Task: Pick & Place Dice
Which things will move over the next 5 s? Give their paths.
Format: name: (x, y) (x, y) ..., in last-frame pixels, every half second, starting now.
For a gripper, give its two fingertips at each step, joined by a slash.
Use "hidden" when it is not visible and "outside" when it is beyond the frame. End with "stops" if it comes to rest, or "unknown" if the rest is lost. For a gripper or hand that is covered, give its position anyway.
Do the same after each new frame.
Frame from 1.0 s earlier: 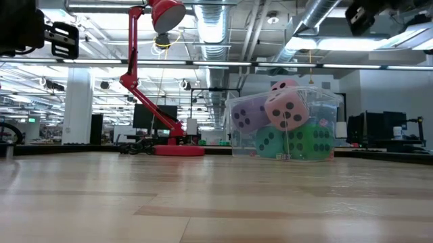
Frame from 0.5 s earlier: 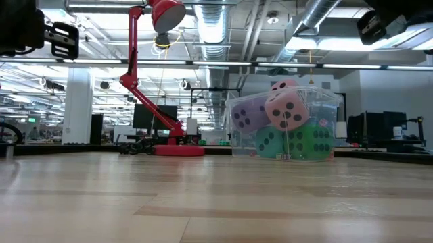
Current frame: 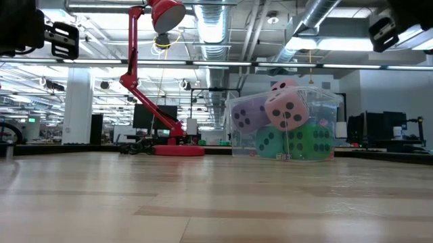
left gripper: (78, 44)/(76, 42) (78, 44)/(76, 42) (78, 44)/(76, 42) (78, 44)/(76, 42) (78, 44)/(76, 42) (78, 44)/(76, 42) (78, 45)/(76, 43) (79, 49)/(77, 47) (81, 56)/(79, 54) (82, 62)/(80, 60) (82, 63)/(80, 61)
right gripper: (371, 40)/(374, 37) (373, 49)/(376, 47) (370, 68)/(373, 66) stops

